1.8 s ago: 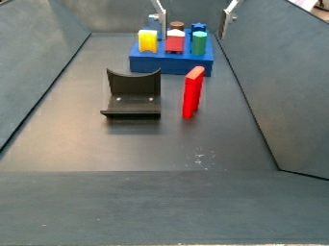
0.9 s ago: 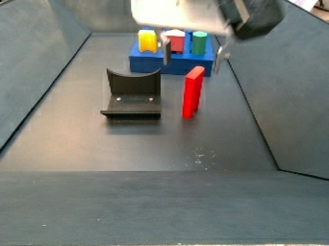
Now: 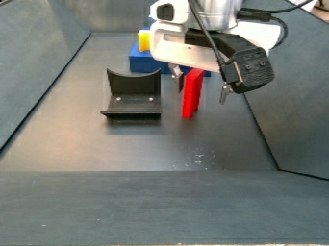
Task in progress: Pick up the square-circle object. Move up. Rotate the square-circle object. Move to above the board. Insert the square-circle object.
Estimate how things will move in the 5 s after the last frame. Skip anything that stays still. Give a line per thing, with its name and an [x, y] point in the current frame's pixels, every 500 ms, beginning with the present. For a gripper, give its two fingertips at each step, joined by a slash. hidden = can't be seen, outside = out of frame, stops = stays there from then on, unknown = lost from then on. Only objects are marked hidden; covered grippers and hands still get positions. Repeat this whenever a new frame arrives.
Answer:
red square-circle block: [193, 92] [203, 95] [205, 96] [205, 94] [208, 86] [208, 63] [211, 32] [213, 12] [216, 7] [216, 17] [214, 33]
gripper: [182, 91]/[220, 101] [195, 92]/[212, 96] [197, 93]/[214, 97] [198, 91]/[215, 95] [200, 83]/[218, 88] [200, 60]/[219, 64] [202, 26]/[222, 29] outside outside outside [205, 16]/[225, 16]

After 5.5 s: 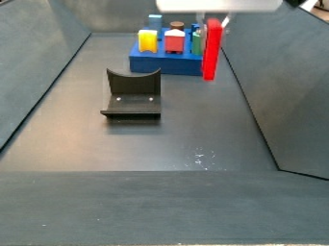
red square-circle block: [212, 49] [208, 70] [205, 83] stops
gripper: [200, 48]/[219, 48] [197, 70]/[214, 70] [185, 83]/[221, 83] [187, 63]/[226, 63] [189, 48]/[230, 50] [191, 45]/[230, 54] [194, 43]/[227, 56] [199, 42]/[222, 58] [205, 41]/[216, 59] [205, 51]/[213, 70] [203, 70]/[209, 90]

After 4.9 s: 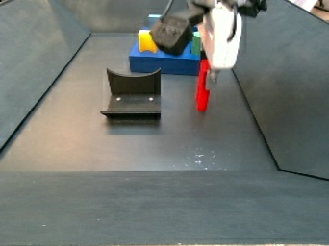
red square-circle block: [205, 85] [200, 73] [194, 52] [191, 27] [189, 8] [189, 2] hidden hidden hidden hidden hidden
gripper: [203, 67]/[210, 87] [200, 71]/[202, 79] [196, 48]/[197, 56] [193, 20]/[194, 27] outside outside outside outside outside outside outside

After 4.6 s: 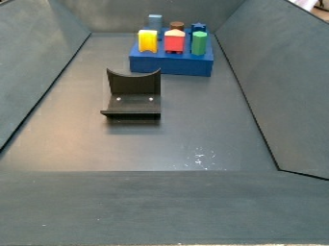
red square-circle block: hidden hidden hidden [189, 0] [195, 2] [200, 3] [200, 3] [199, 6] [199, 7] [197, 9] [197, 11]
gripper: outside outside outside outside outside outside outside [193, 0]/[205, 2] [193, 2]/[205, 3] [189, 5]/[201, 6] [191, 8]/[202, 9]

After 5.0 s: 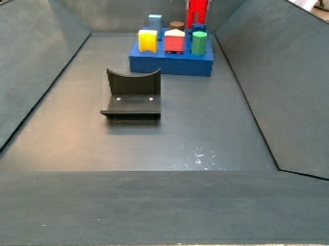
red square-circle block: [197, 11] [198, 13] [198, 15] [199, 16] stops
gripper: [191, 8]/[202, 9] [192, 11]/[203, 11] [192, 12]/[203, 12] [193, 14]/[205, 14] stops

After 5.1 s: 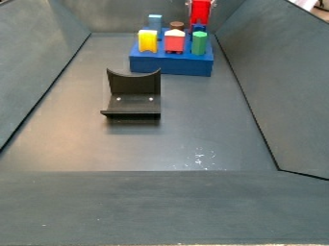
red square-circle block: [200, 17] [200, 19] [199, 21] [196, 23] [198, 25] [194, 29] [197, 29] [198, 30] [199, 30] [200, 31] [201, 32]
blue board with coloured pegs: [172, 52] [172, 53] [172, 53] [169, 55] [172, 54] [168, 58] [170, 57] [172, 56] [174, 56] [175, 55] [177, 54]
gripper: [193, 15]/[204, 15] [191, 19]/[203, 19] [192, 20]/[204, 20] [189, 22]/[201, 23] [192, 24]/[203, 25] [188, 28]/[199, 29] [191, 28]/[202, 29] [192, 29]/[203, 30] [192, 29]/[204, 30] [194, 28]/[205, 28] [196, 30]/[207, 30]

